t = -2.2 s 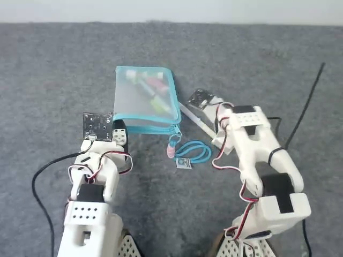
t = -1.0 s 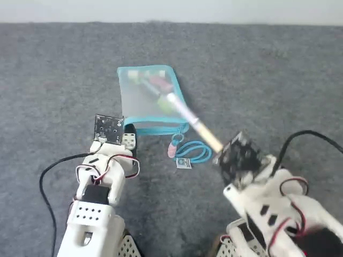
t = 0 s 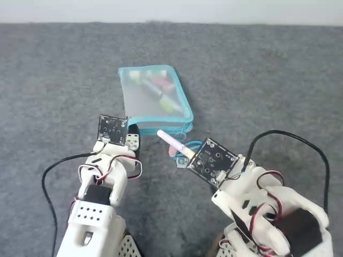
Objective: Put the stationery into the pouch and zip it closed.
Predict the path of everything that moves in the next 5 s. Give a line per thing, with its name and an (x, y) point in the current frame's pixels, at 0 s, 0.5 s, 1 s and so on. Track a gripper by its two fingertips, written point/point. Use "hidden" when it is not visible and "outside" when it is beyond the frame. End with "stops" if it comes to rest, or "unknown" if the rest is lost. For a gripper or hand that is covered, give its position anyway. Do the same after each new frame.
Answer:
blue mesh zipper pouch: (154, 100) (157, 101) (157, 101) (158, 101) (160, 102) (162, 105) (163, 105) (162, 104) (164, 104) (168, 102) (170, 100)
lavender and cream pen: (183, 149) (177, 138) (169, 122) (160, 105) (157, 100) (159, 102) (158, 102) (158, 102) (159, 101) (162, 99) (165, 97)
left gripper: (130, 122)/(133, 124) (132, 123)/(136, 124) (139, 125)/(142, 126) (146, 127)/(150, 129) (144, 127)/(148, 129) (136, 125)/(139, 126) (131, 123)/(135, 125) (131, 123)/(134, 124) (134, 123)/(137, 125) (138, 123)/(150, 125) (131, 121)/(150, 125)
right gripper: (199, 163)/(203, 158) (190, 151)/(194, 147) (179, 136)/(183, 133) (168, 120)/(172, 117) (173, 121)/(184, 114) (190, 133)/(210, 118) (187, 137)/(208, 115) (180, 137)/(191, 118) (183, 133)/(188, 124) (188, 127)/(192, 124) (190, 124)/(194, 121)

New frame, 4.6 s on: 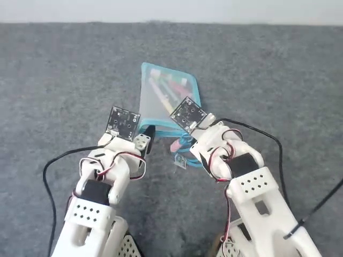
blue mesh zipper pouch: (169, 101) (170, 100) (169, 101) (169, 102) (168, 103) (167, 104) (167, 104) (167, 104) (167, 105) (168, 105) (176, 103)
lavender and cream pen: (162, 98) (165, 96) (168, 97) (168, 98) (168, 98) (168, 99) (168, 99) (168, 99) (168, 99) (168, 99) (173, 98)
left gripper: (138, 123)/(154, 125) (130, 120)/(149, 125) (157, 135)/(181, 149) (156, 133)/(173, 144) (154, 131)/(165, 139) (153, 130)/(158, 133) (153, 130)/(158, 133) (153, 130)/(158, 133) (153, 130)/(158, 133) (149, 127)/(154, 131) (134, 121)/(139, 124)
right gripper: (189, 126)/(192, 123) (191, 124)/(195, 120) (189, 122)/(192, 118) (188, 126)/(192, 123) (187, 131)/(191, 128) (186, 135)/(191, 132) (183, 141)/(192, 127) (176, 136)/(185, 120) (176, 133)/(183, 117) (177, 129)/(182, 123) (187, 126)/(191, 122)

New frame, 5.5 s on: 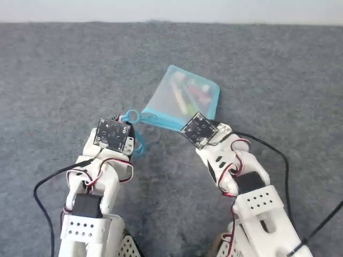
blue mesh zipper pouch: (184, 102) (189, 102) (201, 112) (211, 119) (208, 131) stops
lavender and cream pen: (179, 97) (184, 98) (196, 105) (204, 109) (203, 118) stops
left gripper: (120, 115)/(125, 118) (123, 118)/(129, 120) (139, 125)/(144, 129) (136, 124)/(158, 133) (136, 124)/(159, 133) (137, 124)/(143, 128) (137, 124)/(145, 129) (136, 124)/(145, 129) (135, 124)/(143, 128) (131, 123)/(148, 128) (126, 133)/(135, 135)
right gripper: (197, 124)/(201, 120) (209, 123)/(213, 119) (214, 145)/(219, 141) (220, 154)/(225, 150) (214, 170)/(219, 167) (213, 170)/(218, 167) (213, 170)/(218, 166) (215, 167)/(222, 163) (229, 159)/(236, 153) (242, 167)/(248, 163) (241, 176)/(246, 173)

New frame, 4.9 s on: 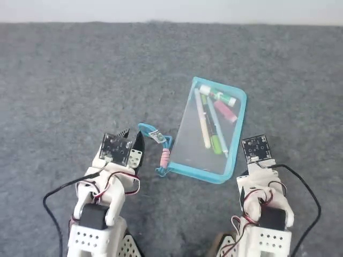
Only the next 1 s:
left gripper: (130, 128)/(140, 131) (110, 154)/(115, 154) (94, 156)/(99, 157)

